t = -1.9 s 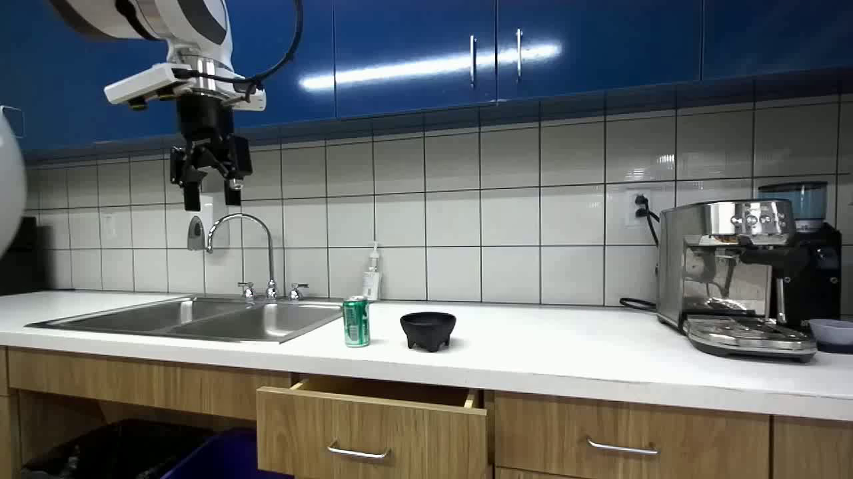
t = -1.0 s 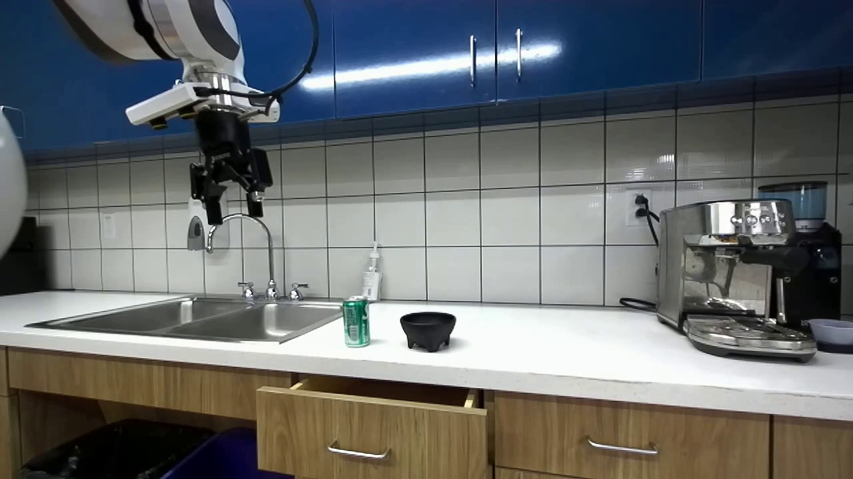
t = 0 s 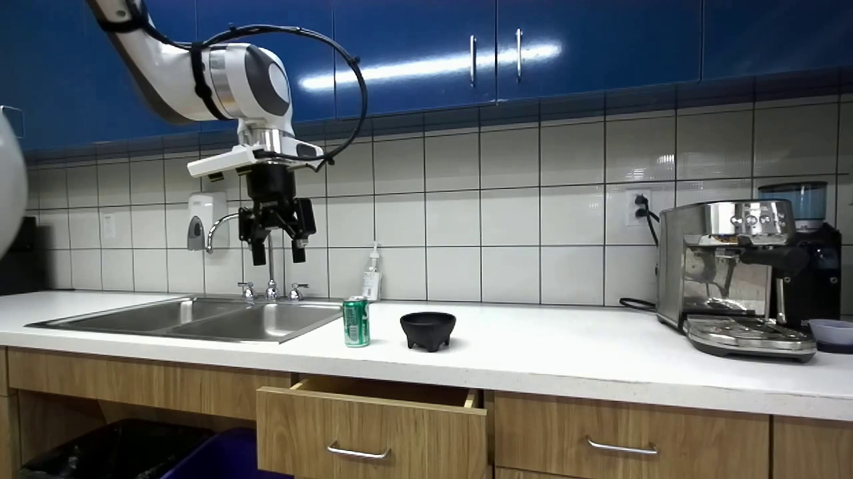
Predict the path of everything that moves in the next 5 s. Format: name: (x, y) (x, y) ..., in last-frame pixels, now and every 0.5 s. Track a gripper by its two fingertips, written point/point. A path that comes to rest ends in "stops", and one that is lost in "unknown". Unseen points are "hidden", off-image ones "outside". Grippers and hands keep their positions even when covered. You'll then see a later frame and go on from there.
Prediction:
gripper: (301, 262)/(262, 265) (300, 263)/(261, 266) (300, 268)/(261, 271) (319, 300)/(277, 304) (337, 319)/(293, 324) (348, 335)/(303, 339) (353, 354)/(308, 358) (358, 368)/(314, 371) (361, 377)/(317, 380) (364, 383)/(321, 386) (367, 389)/(324, 392)

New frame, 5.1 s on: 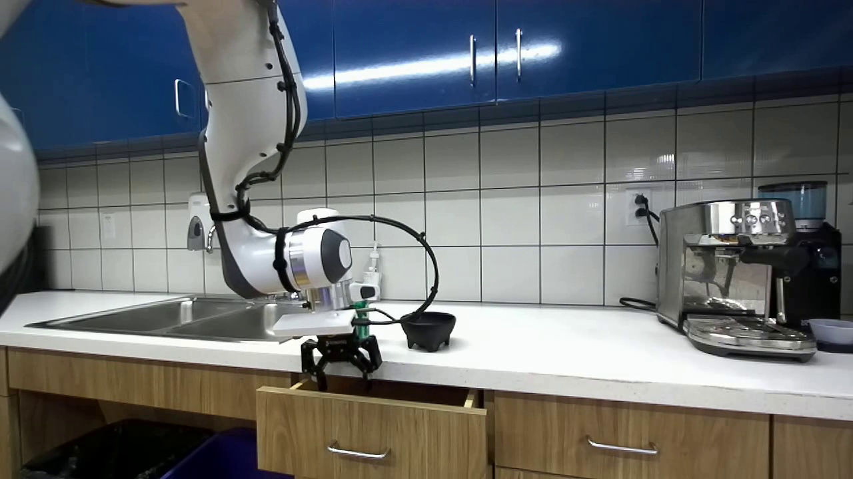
wooden drawer with metal handle: (372, 428) (372, 428) (371, 428) (369, 429) (365, 432) (358, 433) (352, 435) (346, 437) stops
gripper: (367, 390)/(324, 393) (365, 393)/(322, 395) (362, 395)/(321, 395) (358, 400)/(315, 399) (350, 407)/(307, 405) (337, 417)/(292, 414) (313, 429)/(269, 424) (303, 439)/(258, 433) (297, 441)/(252, 434) (305, 406)/(261, 399) (326, 364)/(282, 359)

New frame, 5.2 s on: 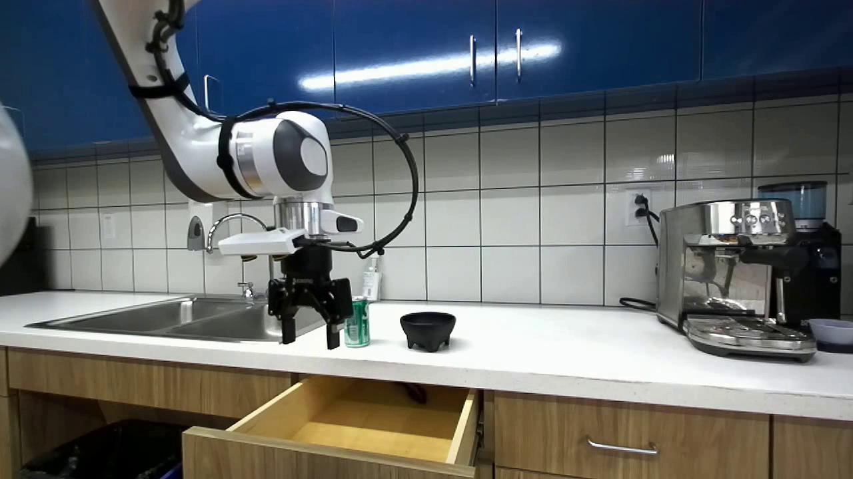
gripper: (334, 347)/(290, 343) (336, 342)/(293, 339) (336, 343)/(292, 339) (337, 343)/(293, 339) (350, 331)/(308, 327) (353, 313)/(311, 311) (361, 297)/(322, 297) (369, 288)/(332, 289) stops

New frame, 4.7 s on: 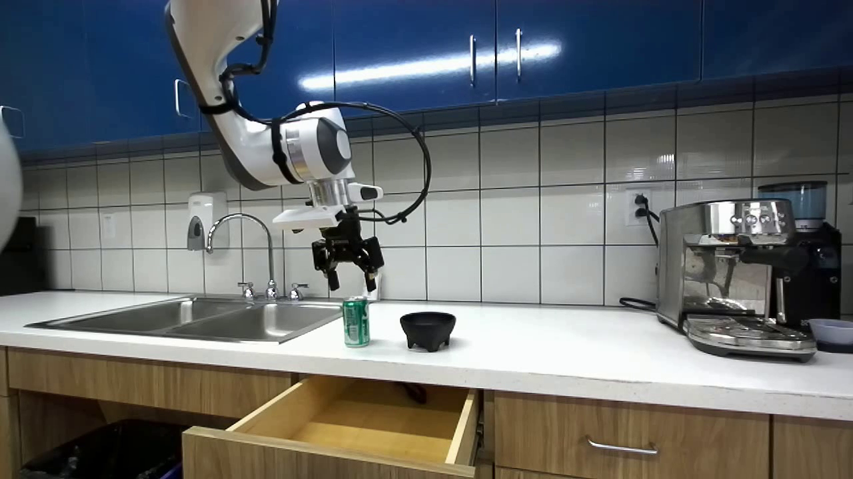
green soda can: (356, 322) (356, 322) (356, 322) (356, 322) (356, 322) (356, 322) (356, 322) (356, 322) (361, 322) (363, 319) (363, 302)
gripper: (371, 290)/(336, 290) (372, 290)/(336, 290) (374, 291)/(339, 292) (368, 292)/(332, 293) (373, 297)/(338, 298) (377, 307)/(343, 308) (375, 312)/(340, 313) (377, 317)/(342, 318) (375, 321)/(351, 322) (376, 317)/(353, 319) (377, 300)/(353, 301)

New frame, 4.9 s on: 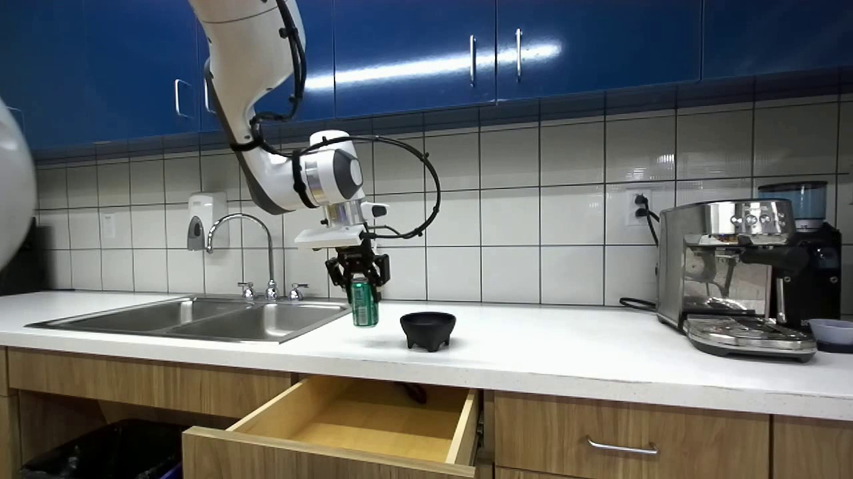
green soda can: (364, 302) (356, 300) (352, 309) (352, 329) (347, 343) (342, 356) (335, 372) (329, 388) (328, 404) (325, 422) (326, 427)
gripper: (377, 302)/(354, 303) (371, 298)/(346, 299) (367, 308)/(341, 309) (368, 327)/(340, 330) (364, 340)/(335, 343) (358, 354)/(329, 355) (355, 370)/(325, 370) (346, 385)/(316, 385) (345, 402)/(315, 402) (341, 420)/(311, 421) (337, 431)/(307, 431)

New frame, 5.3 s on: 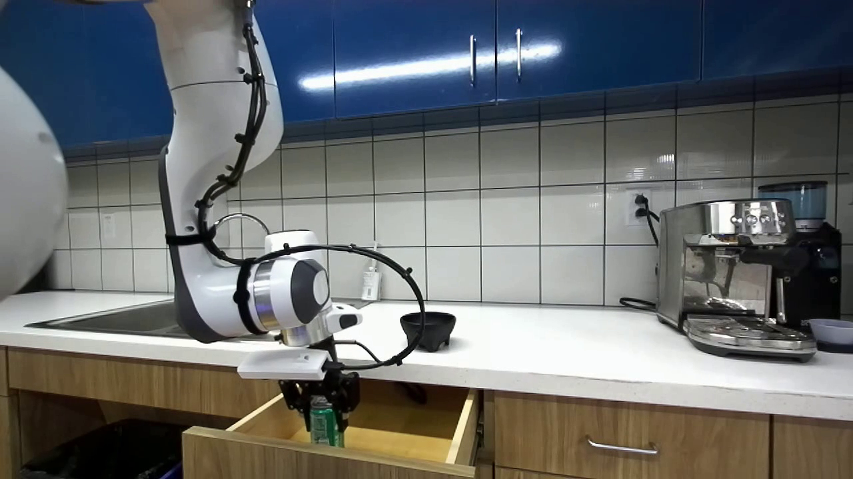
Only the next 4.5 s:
gripper: (342, 428)/(312, 428) (352, 425)/(322, 425) (357, 422)/(319, 423) (364, 416)/(321, 417) (365, 402)/(323, 402) (360, 387)/(318, 386) (354, 377)/(311, 375) (350, 364)/(305, 363) (345, 352)/(297, 352) (347, 349)/(297, 349)

